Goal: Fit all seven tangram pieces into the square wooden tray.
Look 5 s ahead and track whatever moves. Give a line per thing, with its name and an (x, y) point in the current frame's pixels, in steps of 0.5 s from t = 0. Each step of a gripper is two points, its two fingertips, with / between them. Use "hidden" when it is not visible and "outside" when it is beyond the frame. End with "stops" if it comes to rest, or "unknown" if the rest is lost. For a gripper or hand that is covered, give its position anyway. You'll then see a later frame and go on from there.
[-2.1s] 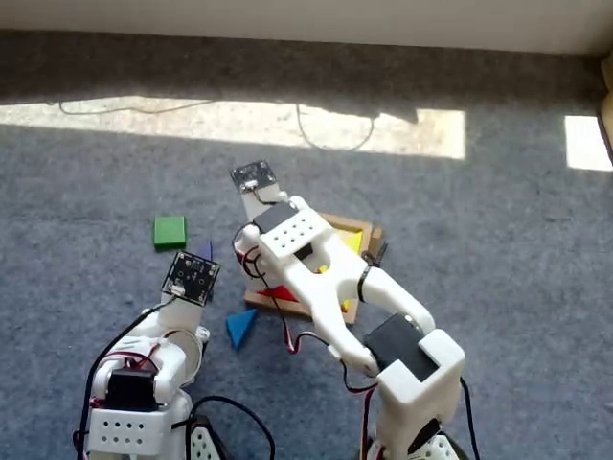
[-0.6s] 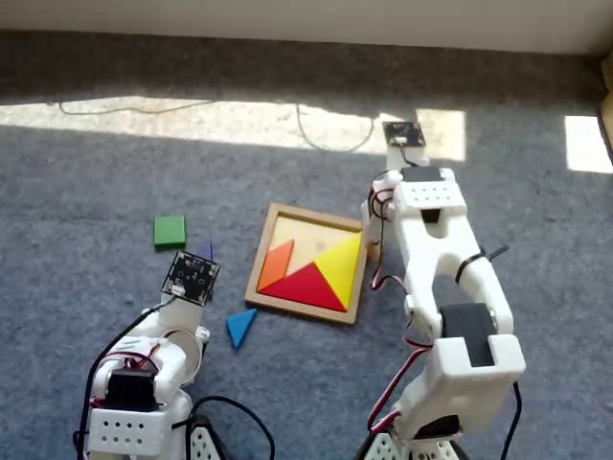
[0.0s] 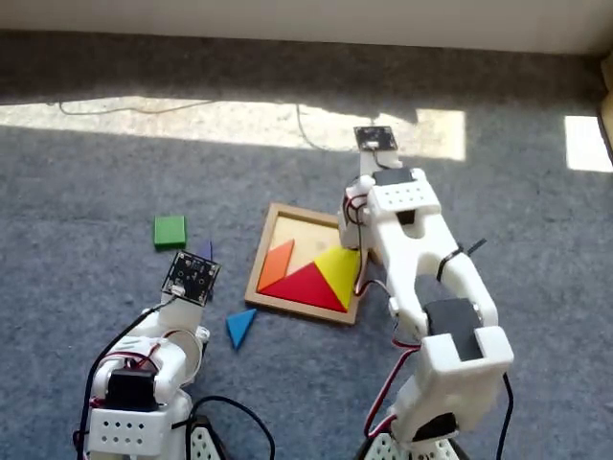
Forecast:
small brown triangle: (374, 242) hidden hidden (343, 234) hidden hidden hidden hidden hidden (302, 250) (303, 250)
right gripper: (362, 243)/(385, 241) (367, 238)/(388, 236) (372, 233)/(391, 231) (342, 233)/(361, 230) (307, 239)/(327, 237) (295, 246)/(314, 243) (293, 251)/(312, 248) (290, 251)/(309, 248) (287, 247)/(306, 244) (291, 246)/(311, 243) (296, 244)/(316, 241)

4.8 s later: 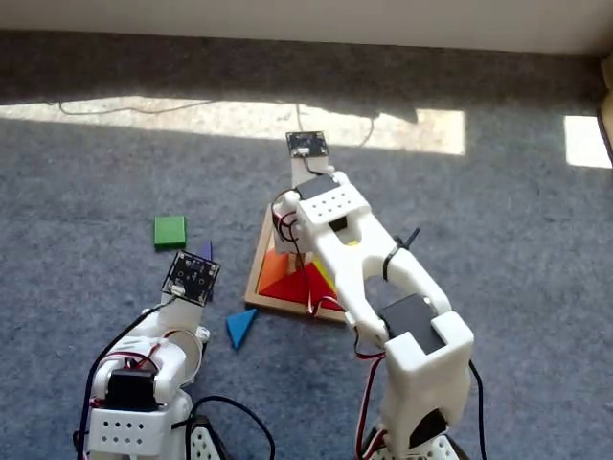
left gripper: (180, 343)/(198, 351) (180, 343)/(198, 351) (180, 343)/(198, 351) (180, 343)/(198, 351) (180, 343)/(198, 351) (180, 343)/(198, 351) (180, 343)/(198, 351) (180, 343)/(198, 351) (180, 343)/(198, 351) (168, 336)/(187, 342) (150, 319)/(169, 325)
right gripper: (295, 246)/(315, 243) (298, 240)/(319, 237) (300, 235)/(321, 232) (295, 244)/(315, 239) (289, 252)/(308, 245) (282, 261)/(301, 253) (307, 262)/(326, 256) (370, 289)/(390, 287) (401, 323)/(420, 324) (405, 327)/(424, 330) (406, 327)/(425, 331)

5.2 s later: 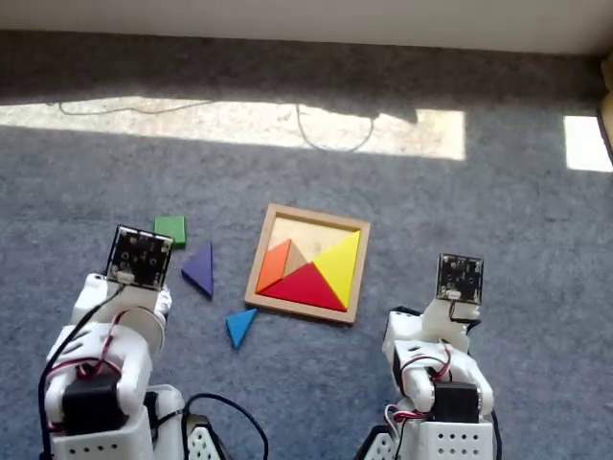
green square: (170, 232) (170, 232) (170, 232) (170, 232) (170, 233) hidden (280, 222) (302, 225) (306, 232) (309, 238) (312, 239)
left gripper: (143, 312)/(162, 318) (139, 263)/(189, 271) (149, 236)/(194, 248) (152, 234)/(193, 247) (155, 232)/(191, 247) (170, 233)/(205, 249) (249, 218)/(269, 247) (290, 215)/(306, 245) (295, 219)/(312, 246) (300, 222)/(318, 246) (299, 225)/(316, 252)

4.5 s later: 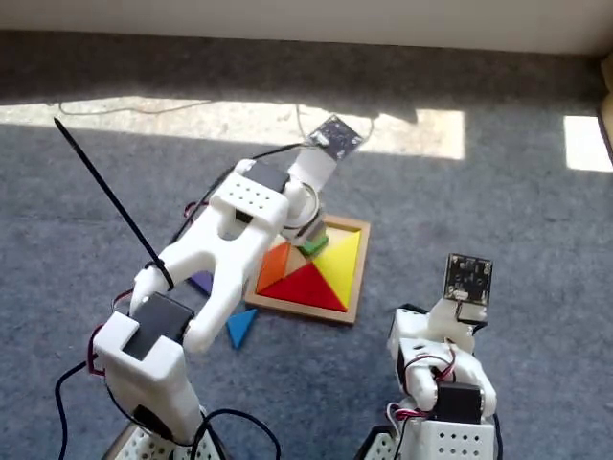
left gripper: (300, 222)/(318, 246) (299, 225)/(316, 252) (300, 226)/(316, 254) (302, 223)/(320, 249) (280, 233)/(300, 265) (224, 244)/(256, 268) (193, 267)/(232, 287) (220, 305)/(253, 328) (223, 319)/(252, 343) (228, 319)/(251, 340) (232, 319)/(249, 336)

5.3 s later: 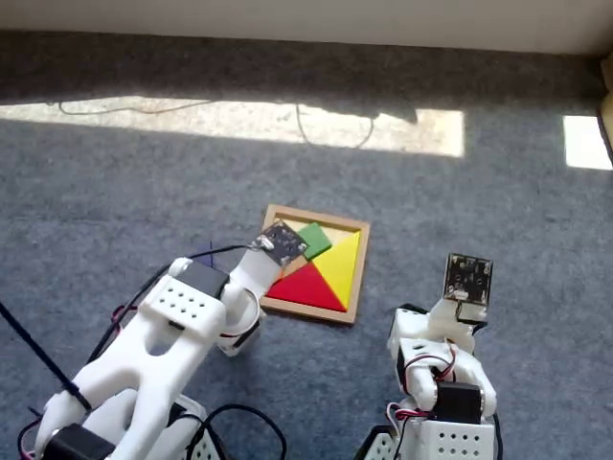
small blue triangle: hidden hidden hidden hidden (343, 226) (341, 231) (340, 231) (332, 240) (329, 244) hidden hidden
left gripper: (230, 316)/(248, 334) (245, 300)/(265, 303) (269, 271)/(290, 267) (299, 235)/(321, 225) (327, 227)/(348, 216) (329, 228)/(352, 216) (331, 210)/(357, 197) (323, 216)/(349, 203) (316, 221)/(342, 208) (317, 233)/(343, 221) (322, 241)/(348, 229)

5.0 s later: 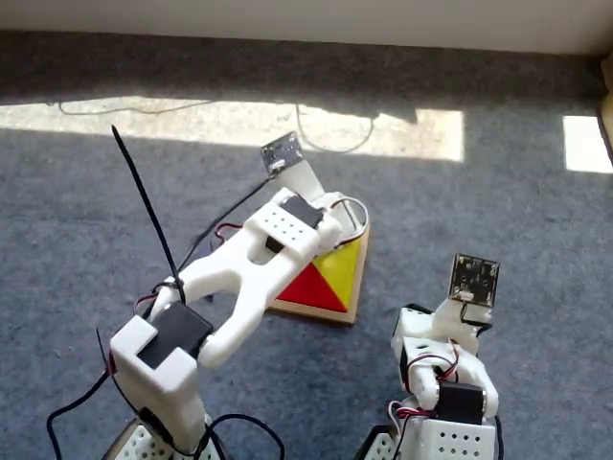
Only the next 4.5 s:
purple triangle: (200, 270) (200, 270) (200, 270) (200, 270) (200, 270) (200, 270) (200, 270) (200, 271) (200, 263) (229, 241)
left gripper: (322, 241)/(348, 229) (326, 237)/(351, 225) (328, 232)/(354, 220) (263, 215)/(298, 202) (186, 222)/(230, 218) (170, 260)/(216, 272) (174, 267)/(221, 281) (180, 266)/(218, 280) (184, 258)/(215, 272) (217, 233)/(245, 251)

